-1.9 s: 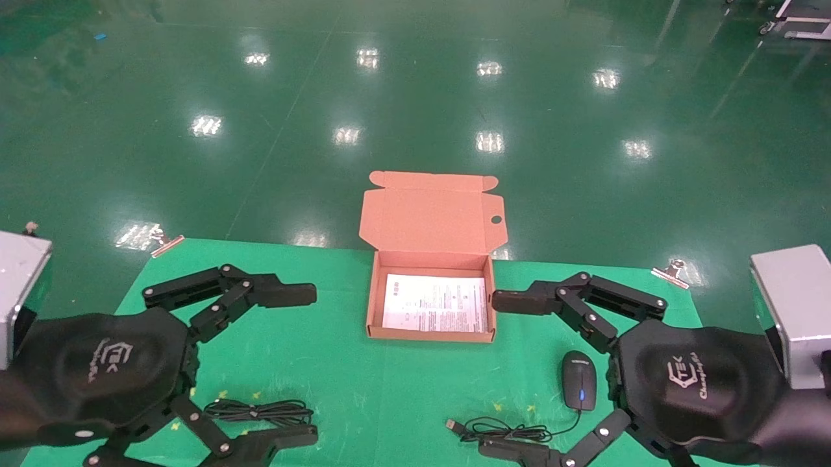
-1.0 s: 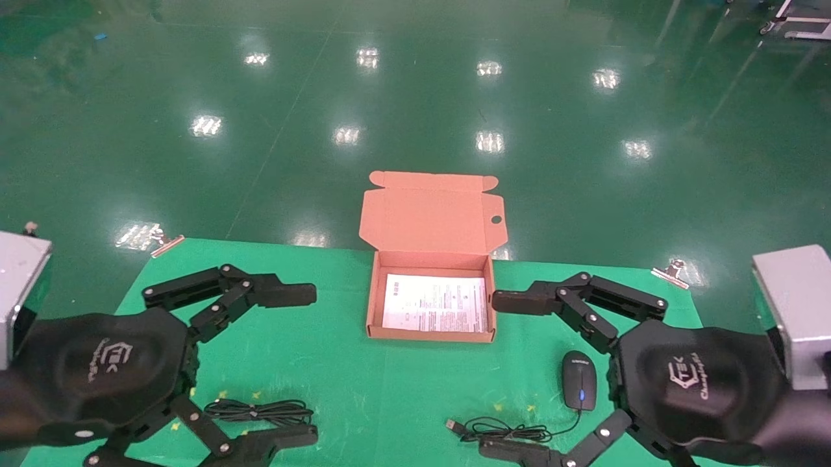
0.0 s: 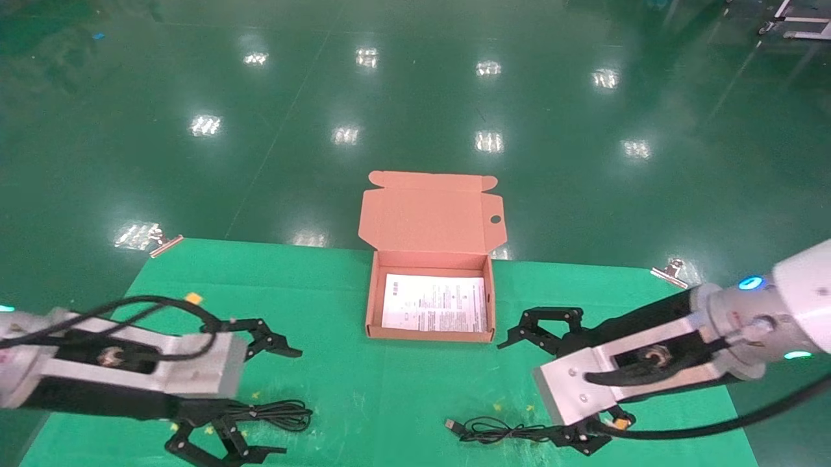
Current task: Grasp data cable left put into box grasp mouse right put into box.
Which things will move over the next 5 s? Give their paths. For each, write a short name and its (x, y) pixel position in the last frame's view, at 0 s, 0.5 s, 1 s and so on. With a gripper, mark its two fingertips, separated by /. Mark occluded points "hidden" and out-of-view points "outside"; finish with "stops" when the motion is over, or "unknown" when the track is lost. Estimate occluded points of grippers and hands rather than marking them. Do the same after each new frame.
coiled black data cable: (258, 413) (258, 413) (258, 413) (258, 413) (258, 413) (258, 413) (258, 413) (257, 413) (253, 410) (256, 331) (283, 212)
black wired mouse: (579, 380) (579, 380) (579, 380) (579, 380) (579, 380) (579, 380) (579, 380) (579, 380) (577, 380) (557, 316) (490, 218)
robot's left gripper: (282, 446)/(298, 370) (255, 440)/(276, 377) (249, 447)/(263, 389) (253, 437)/(260, 384) (248, 440)/(255, 389) (242, 447)/(248, 396) (245, 443)/(250, 400) (248, 434)/(251, 410) (248, 425)/(249, 417) (244, 344)/(245, 337) (280, 216)/(280, 209)
robot's right gripper: (536, 435)/(506, 365) (559, 422)/(526, 366) (549, 446)/(523, 390) (526, 455)/(509, 399) (523, 451)/(509, 398) (529, 450)/(515, 399) (527, 446)/(515, 403) (521, 436)/(515, 413) (523, 416)/(522, 410) (554, 287)/(555, 284) (485, 134)/(486, 130)

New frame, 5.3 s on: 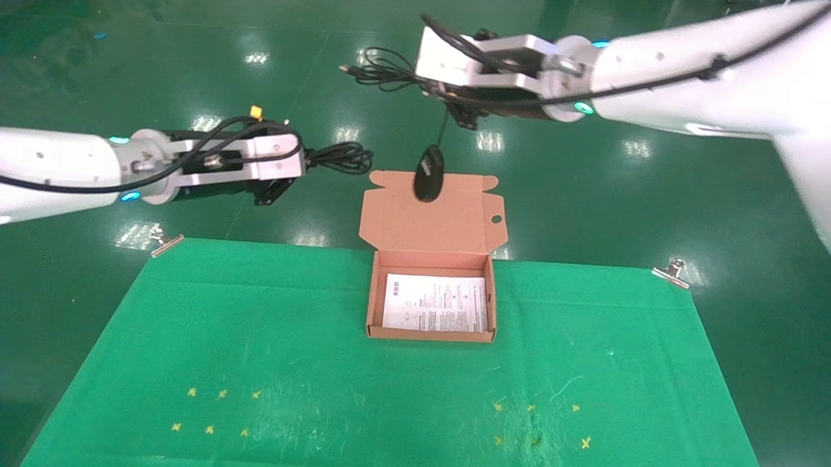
coiled black data cable: (312, 158) (310, 148) (262, 183) (244, 184) (244, 184) (249, 188) (289, 212) (365, 254) (409, 271) (436, 284) (435, 289)
black wired mouse: (428, 174) (443, 154) (425, 227) (412, 261) (407, 298) (412, 309) (413, 313) stops
robot's left gripper: (300, 176)/(300, 169) (298, 164)/(298, 157) (256, 193)/(255, 186) (236, 196)/(234, 190) (235, 197)/(234, 190) (236, 198)/(235, 191) (276, 225)/(276, 218) (363, 256)/(363, 250) (413, 276)/(414, 270) (425, 286)/(425, 280) (423, 286)/(424, 276)
robot's right gripper: (435, 95)/(435, 91) (414, 88)/(415, 84) (408, 148)/(408, 144) (393, 201)/(393, 198) (413, 248)/(414, 245) (431, 266)/(432, 263) (445, 264)/(448, 255) (504, 249)/(514, 222) (555, 248)/(574, 205) (567, 253)/(591, 205) (567, 253)/(591, 204)

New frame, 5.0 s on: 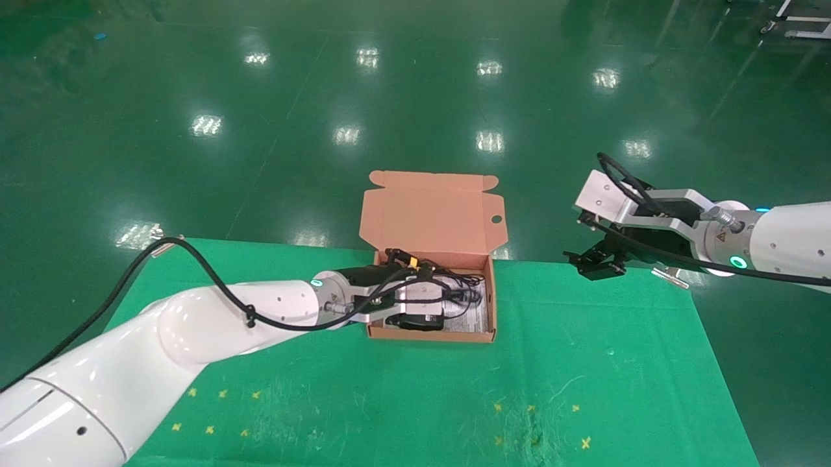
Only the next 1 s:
robot's left gripper: (423, 286)/(424, 276) (391, 202)/(388, 174) (372, 187)/(358, 143)
robot's right gripper: (567, 253)/(591, 204) (590, 198)/(612, 143) (592, 220)/(610, 164)

